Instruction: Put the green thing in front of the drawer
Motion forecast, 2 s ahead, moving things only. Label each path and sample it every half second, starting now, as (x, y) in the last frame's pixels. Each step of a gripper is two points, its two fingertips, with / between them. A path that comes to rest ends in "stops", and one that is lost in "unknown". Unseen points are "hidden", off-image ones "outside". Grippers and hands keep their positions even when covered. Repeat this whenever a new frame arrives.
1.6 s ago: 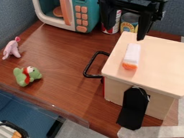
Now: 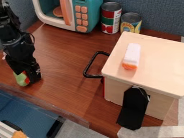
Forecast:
green plush toy with red scarf: (27, 76) (26, 75) (24, 75) (37, 74) (65, 55)
black robot gripper: (18, 75)/(32, 83) (15, 76)/(29, 85) (16, 75)/(26, 84) (30, 73)/(36, 80) (59, 54)/(65, 61)

